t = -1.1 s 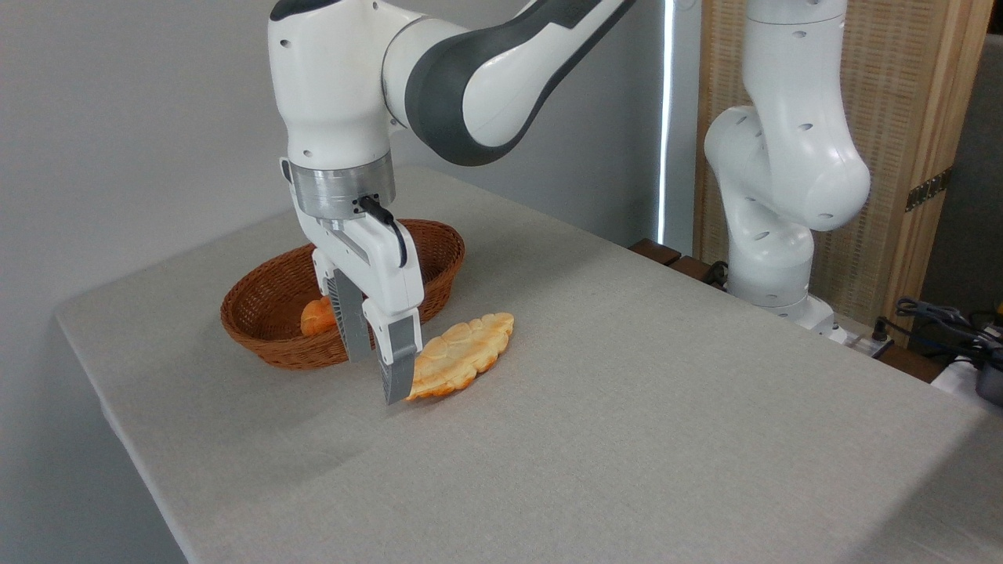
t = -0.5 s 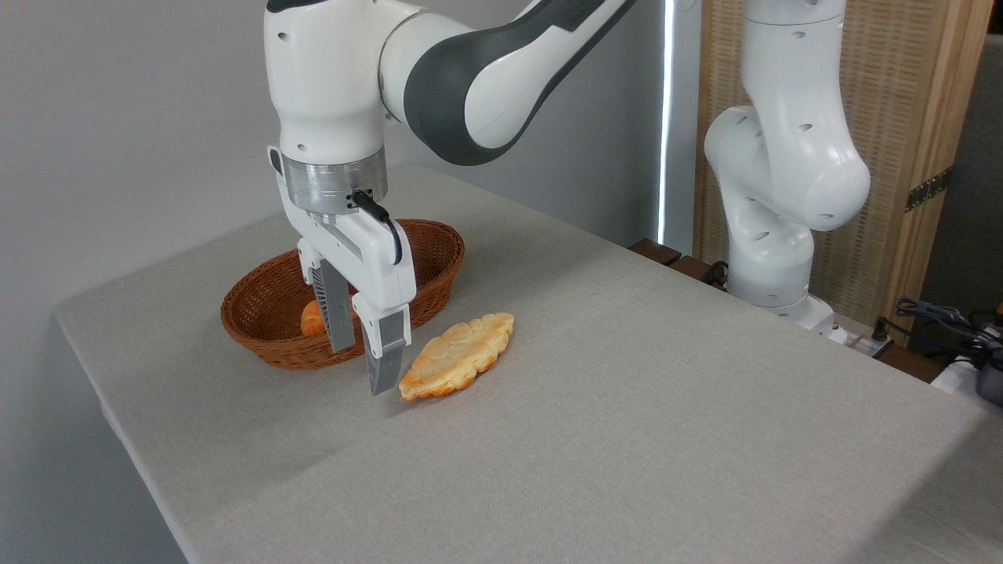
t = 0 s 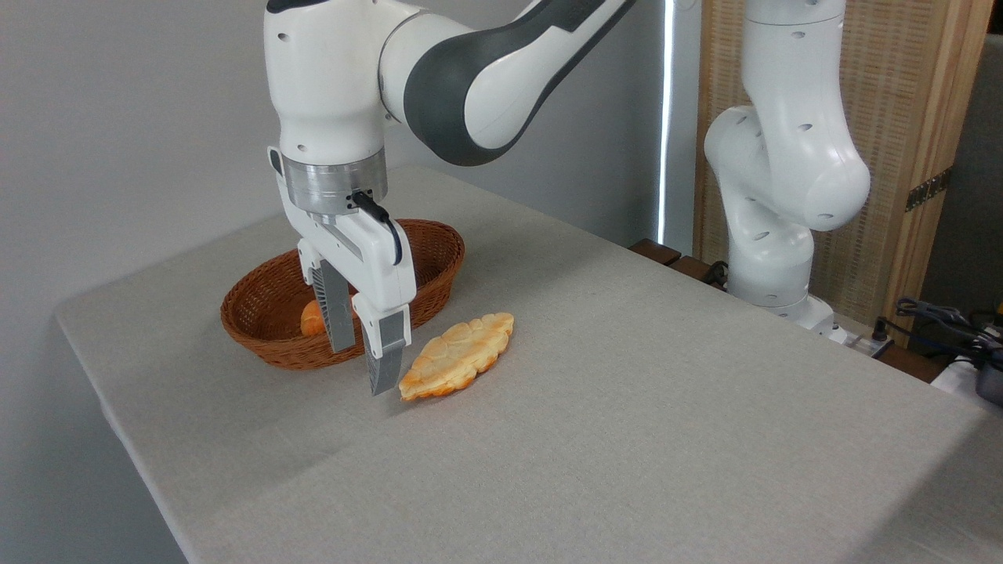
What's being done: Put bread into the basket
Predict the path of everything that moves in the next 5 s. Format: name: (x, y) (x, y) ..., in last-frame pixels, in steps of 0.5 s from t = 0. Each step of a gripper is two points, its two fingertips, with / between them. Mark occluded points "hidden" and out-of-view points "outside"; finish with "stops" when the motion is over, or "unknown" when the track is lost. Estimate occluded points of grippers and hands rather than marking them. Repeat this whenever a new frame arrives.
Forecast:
robot gripper: (384, 392)/(342, 348) (384, 392)/(342, 348) (384, 392)/(342, 348) (395, 393)/(353, 351) (418, 396)/(375, 356) (447, 397)/(402, 360) (458, 387)/(416, 352) (466, 389)/(427, 354) (470, 389)/(429, 354) (466, 384)/(432, 356) (442, 367)/(419, 349)

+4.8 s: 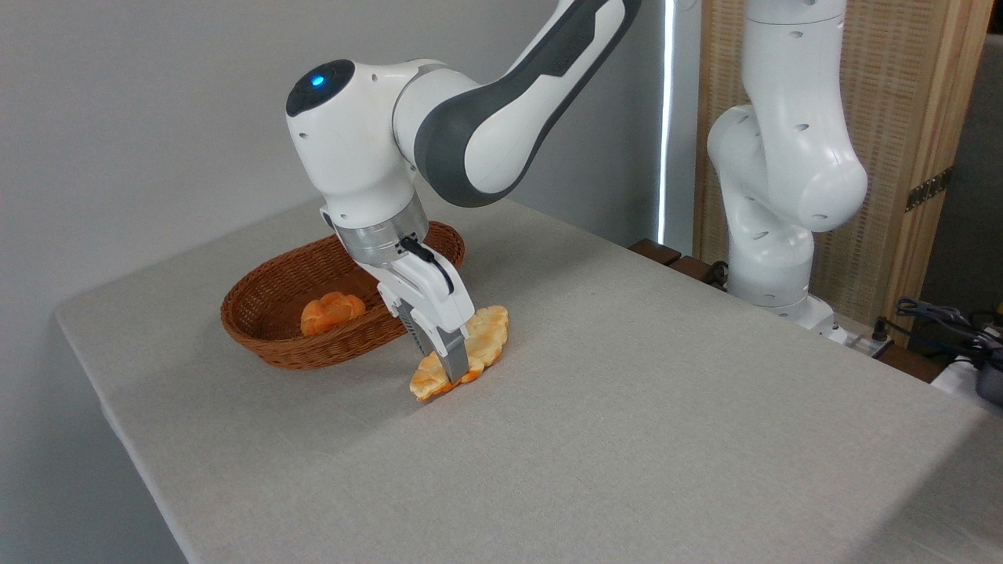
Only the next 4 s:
flat oval pale bread: (461, 352) (420, 332) (371, 271) (375, 268) (374, 269) (364, 275) (355, 281) stops
robot gripper: (459, 378)/(436, 359) (417, 351)/(395, 334) (367, 288)/(346, 271) (368, 274)/(345, 250) (372, 277)/(345, 249) (383, 309)/(347, 276) (393, 340)/(348, 303) stops

